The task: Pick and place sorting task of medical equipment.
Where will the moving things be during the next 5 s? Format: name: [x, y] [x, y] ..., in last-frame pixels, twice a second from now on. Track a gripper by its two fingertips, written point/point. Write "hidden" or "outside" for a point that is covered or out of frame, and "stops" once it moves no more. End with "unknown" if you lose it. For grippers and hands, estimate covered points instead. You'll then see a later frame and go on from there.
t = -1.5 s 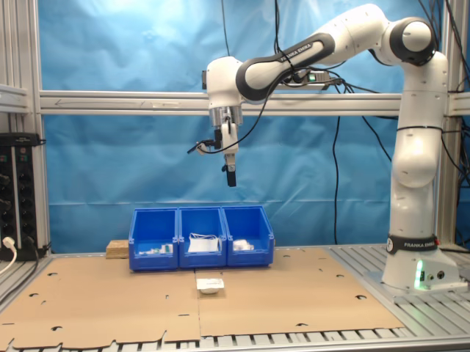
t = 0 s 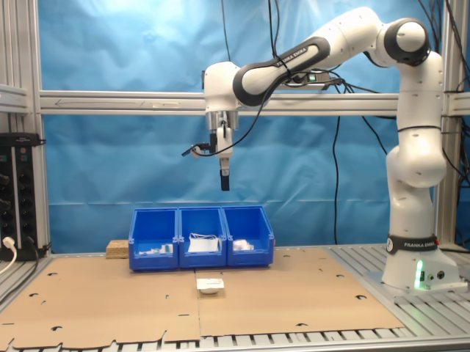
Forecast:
gripper: [225, 190]/[226, 192] [221, 195]/[223, 197] [219, 217]/[220, 220] [216, 242]/[216, 248] [216, 259]/[217, 267] [212, 272]/[213, 281] [210, 276]/[212, 286] [211, 282]/[212, 292] [213, 285]/[214, 296] stops

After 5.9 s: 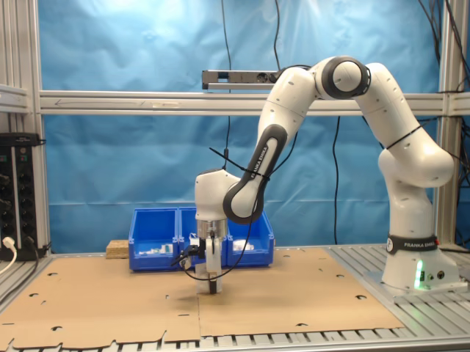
white sealed medical packet: [209, 279] [208, 279] [198, 256] [199, 218] [212, 197] [229, 195] [240, 191] [246, 190] [248, 191] [249, 198] [254, 230]
gripper: [214, 288]/[215, 295] [214, 291]/[214, 292] [204, 274]/[204, 275] [200, 233]/[200, 234] [215, 211]/[215, 211] [234, 208]/[233, 208] [244, 204]/[242, 204] [251, 202]/[249, 203] stops

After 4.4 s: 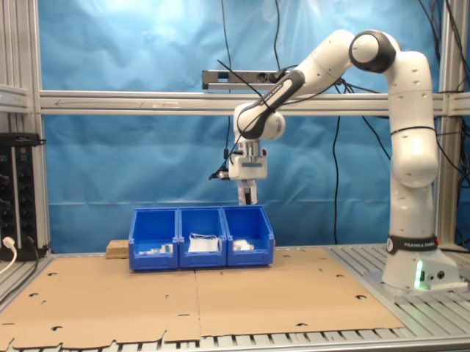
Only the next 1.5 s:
white sealed medical packet: [248, 191] [253, 223] [256, 243] [256, 243]
gripper: [252, 203]/[250, 204] [253, 203]/[248, 204] [256, 202]/[244, 204] [240, 194]/[230, 195]

